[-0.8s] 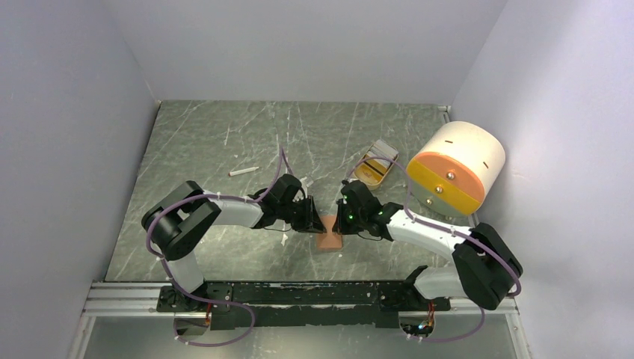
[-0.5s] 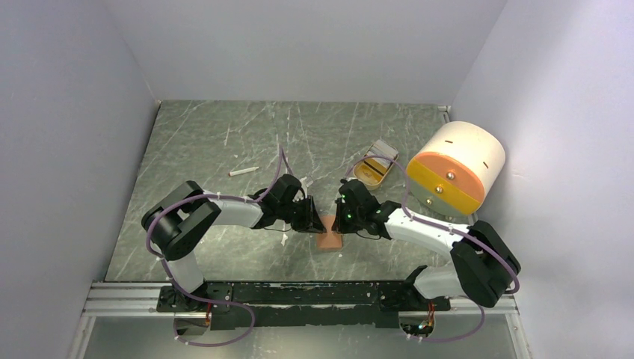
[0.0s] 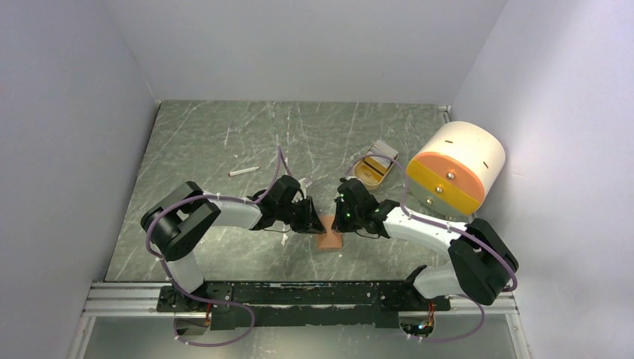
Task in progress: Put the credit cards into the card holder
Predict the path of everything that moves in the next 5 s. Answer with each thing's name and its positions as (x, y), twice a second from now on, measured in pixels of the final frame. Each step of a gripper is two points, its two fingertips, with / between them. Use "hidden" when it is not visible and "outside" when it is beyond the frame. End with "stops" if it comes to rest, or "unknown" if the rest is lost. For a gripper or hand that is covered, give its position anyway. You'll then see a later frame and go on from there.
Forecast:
robot's right gripper: (333, 227)/(333, 227) (332, 228)/(332, 228) (331, 227)/(331, 227) (331, 228)/(331, 228) (329, 228)/(329, 228) (329, 230)/(329, 230) (328, 232)/(329, 232) (324, 221)/(329, 220) (340, 222)/(345, 222) (337, 230)/(340, 231) (337, 227)/(341, 227)

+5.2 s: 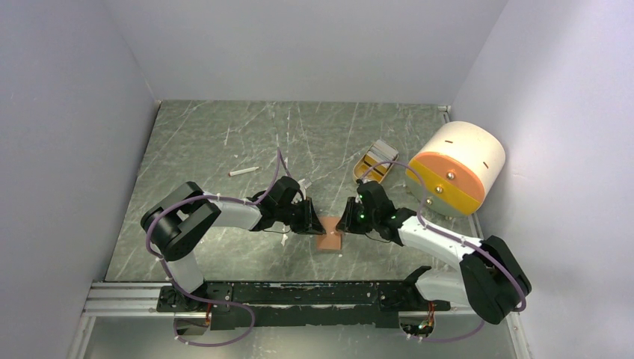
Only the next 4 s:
robot's left gripper: (323, 233)/(325, 233) (323, 233)/(325, 233) (323, 233)/(325, 233) (323, 234)/(325, 233) (323, 234)/(326, 233) (323, 234)/(326, 233) (322, 234)/(325, 233) (298, 196)/(321, 192) (249, 192)/(273, 188)
robot's right gripper: (337, 227)/(340, 227) (335, 230)/(338, 230) (334, 230)/(336, 230) (332, 230)/(334, 230) (332, 231)/(334, 231) (333, 230)/(334, 230) (332, 230)/(334, 230) (327, 190)/(355, 190) (346, 185)/(373, 189)

